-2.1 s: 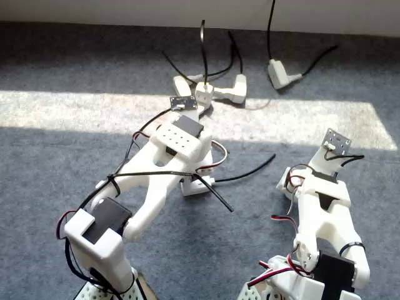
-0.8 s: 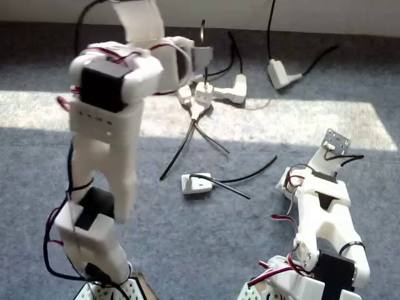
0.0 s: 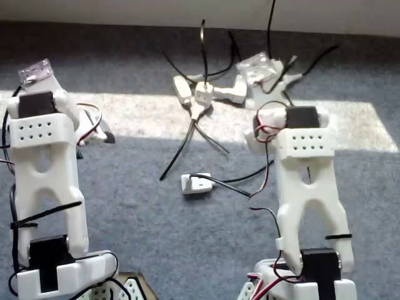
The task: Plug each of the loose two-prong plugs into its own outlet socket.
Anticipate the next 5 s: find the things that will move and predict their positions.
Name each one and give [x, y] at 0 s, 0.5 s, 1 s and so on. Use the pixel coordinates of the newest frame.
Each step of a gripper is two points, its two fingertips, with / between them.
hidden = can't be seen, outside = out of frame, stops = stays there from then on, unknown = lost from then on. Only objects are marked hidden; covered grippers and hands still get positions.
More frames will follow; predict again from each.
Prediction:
white outlet socket with black cord: [197, 183] [197, 183] [198, 184] hidden hidden [246, 115] [263, 91] [277, 87] hidden hidden [321, 82]
white two-prong plug with black cord: [188, 181] [187, 183] [188, 192] [189, 200] [199, 181] [227, 131] [247, 94] [263, 78] [279, 73] [296, 69] [297, 69]
left gripper: [81, 157]/[114, 141] [79, 170]/[108, 152] [80, 170]/[109, 152] [80, 171]/[109, 154] [80, 172]/[110, 154] [81, 173]/[110, 155] [82, 173]/[111, 156] [85, 173]/[114, 156] [88, 171]/[117, 155] [90, 170]/[119, 154] [110, 133]/[136, 123]
right gripper: [261, 150]/[274, 135] [226, 191]/[230, 164] [209, 196]/[209, 172] [204, 197]/[203, 181] [214, 179]/[216, 164] [242, 133]/[250, 120] [266, 101]/[275, 89] [278, 95]/[290, 86] [294, 89]/[310, 83] [312, 80]/[331, 80] [342, 61]/[365, 59]

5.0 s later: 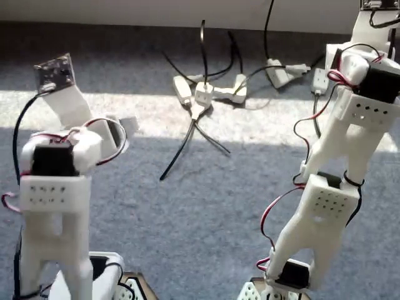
left gripper: [110, 133]/[136, 123] [60, 162]/[105, 152] [53, 177]/[59, 177] [108, 183]/[113, 184] [129, 187]/[134, 188] [128, 206]/[136, 208] [129, 214]/[138, 216] stops
right gripper: [342, 61]/[365, 59] [374, 30]/[390, 17] [341, 98]/[354, 101] [292, 167]/[302, 169] [270, 190]/[280, 191] [262, 204]/[271, 204] [263, 211]/[272, 211] [267, 215]/[276, 217] [270, 219]/[279, 221] stops

